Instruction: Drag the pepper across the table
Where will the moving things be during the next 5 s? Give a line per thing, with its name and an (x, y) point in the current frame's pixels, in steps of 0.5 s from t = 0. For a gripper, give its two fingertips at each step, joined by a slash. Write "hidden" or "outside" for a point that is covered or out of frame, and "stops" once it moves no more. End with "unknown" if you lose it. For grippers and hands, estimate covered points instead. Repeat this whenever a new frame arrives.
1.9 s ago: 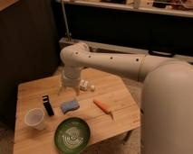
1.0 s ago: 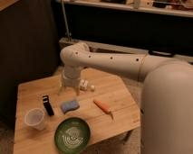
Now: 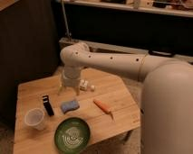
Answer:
robot's right gripper: (58, 93)/(77, 93) (58, 92)/(77, 91) (67, 82)/(82, 73) (72, 78)/(85, 68) (84, 87)/(97, 78) (96, 95)/(108, 86) (95, 105)/(107, 96) (99, 106)/(111, 97) (100, 108)/(112, 100) (99, 109)/(111, 100) (99, 109)/(111, 101)

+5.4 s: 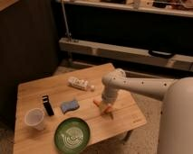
orange pepper: (103, 107) (103, 107) (103, 107) (102, 107) (101, 106) (97, 104) (93, 101) (88, 99) (84, 96) (80, 94) (77, 93)
robot's right gripper: (100, 110)/(110, 103) (100, 111)/(110, 104) (101, 110)/(109, 105) (102, 109)/(108, 105) (100, 108)/(106, 104) (96, 105)/(102, 101) (92, 103)/(97, 99) (88, 100)/(93, 95) (83, 98)/(88, 93) (81, 97)/(85, 92) (77, 96)/(81, 91)

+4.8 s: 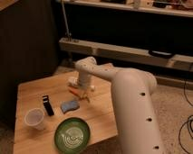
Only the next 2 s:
orange pepper: (78, 93) (75, 92) (72, 91) (70, 90) (66, 90)
robot's right gripper: (78, 96)/(83, 91) (75, 95)/(79, 90) (73, 93)/(77, 88) (70, 92)/(74, 87) (66, 92)/(70, 87)

